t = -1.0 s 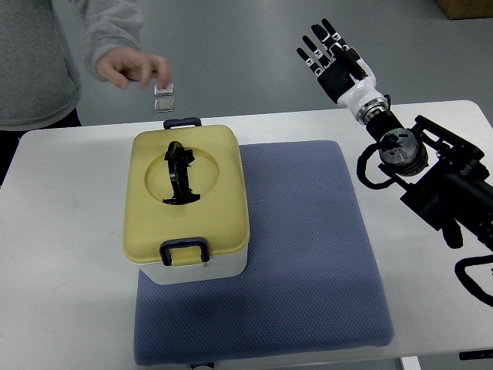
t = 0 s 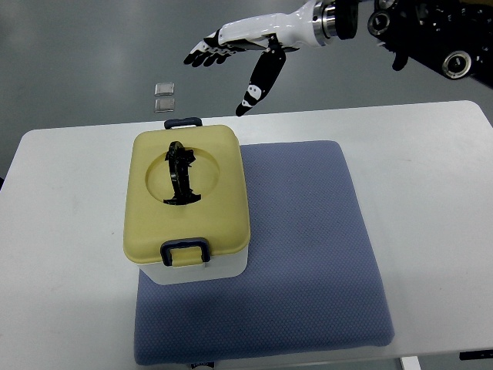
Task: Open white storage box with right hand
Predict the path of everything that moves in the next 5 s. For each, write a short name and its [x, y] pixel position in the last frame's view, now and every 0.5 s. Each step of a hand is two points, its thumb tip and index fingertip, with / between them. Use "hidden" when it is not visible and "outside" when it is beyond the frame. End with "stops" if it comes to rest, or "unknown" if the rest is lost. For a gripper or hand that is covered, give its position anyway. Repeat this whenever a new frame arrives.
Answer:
yellow lid with black handle: [186, 193] [186, 193] [186, 193] [186, 193] [179, 185] [235, 152] [322, 125] [339, 174] [320, 196] [311, 208] [310, 210]
right robot hand: [239, 113]/[186, 62] [223, 148]/[145, 124] [209, 163]/[132, 137] [197, 167]/[146, 156] [182, 154]/[151, 155] [242, 116]/[218, 120] [337, 92]/[314, 91] [354, 149]/[334, 143] [316, 170]/[294, 165] [323, 185]/[280, 159] [324, 122]/[302, 69]

